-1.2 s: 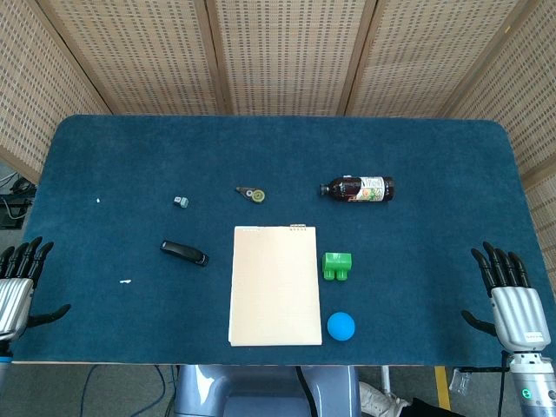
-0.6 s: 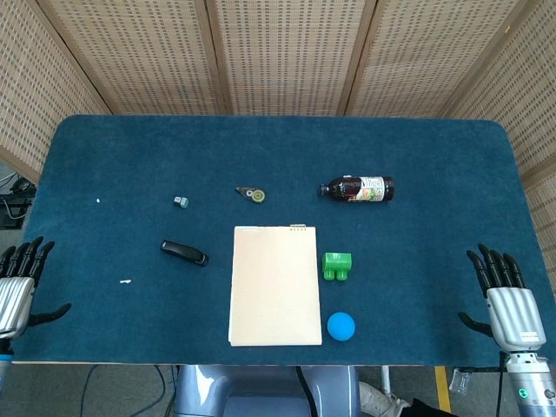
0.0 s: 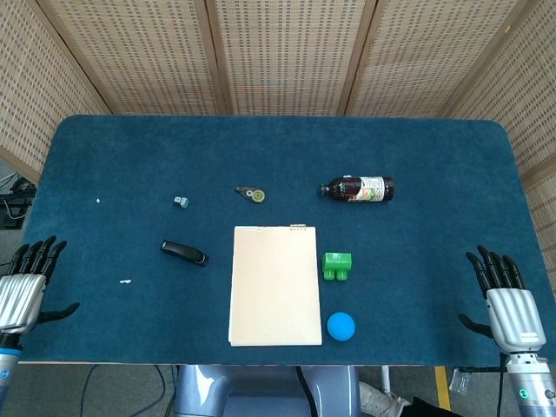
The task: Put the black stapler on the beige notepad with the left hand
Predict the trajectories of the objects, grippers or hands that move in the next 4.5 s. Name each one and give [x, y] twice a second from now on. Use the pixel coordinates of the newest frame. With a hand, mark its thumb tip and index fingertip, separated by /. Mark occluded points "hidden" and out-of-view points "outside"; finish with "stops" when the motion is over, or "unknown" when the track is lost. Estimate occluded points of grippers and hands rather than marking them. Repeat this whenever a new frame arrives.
black stapler: [184, 253] [184, 253] [184, 253] [184, 253] [191, 248] [225, 253] [266, 260] [265, 270] [261, 274] [261, 274]
left robot hand: [79, 303]/[67, 242] [122, 268]/[127, 224] [156, 255]/[161, 226] [170, 261]/[177, 232] [189, 262]/[197, 239] [227, 267]/[237, 244] [269, 273]/[282, 250] [271, 279]/[285, 258] [253, 272]/[270, 236] [203, 267]/[218, 216]
right robot hand: [459, 315]/[467, 253] [460, 314]/[469, 251] [463, 312]/[475, 249] [467, 310]/[480, 248] [469, 310]/[485, 246] [473, 309]/[492, 244] [477, 307]/[499, 242] [477, 307]/[500, 242] [476, 307]/[497, 243] [474, 308]/[493, 244]

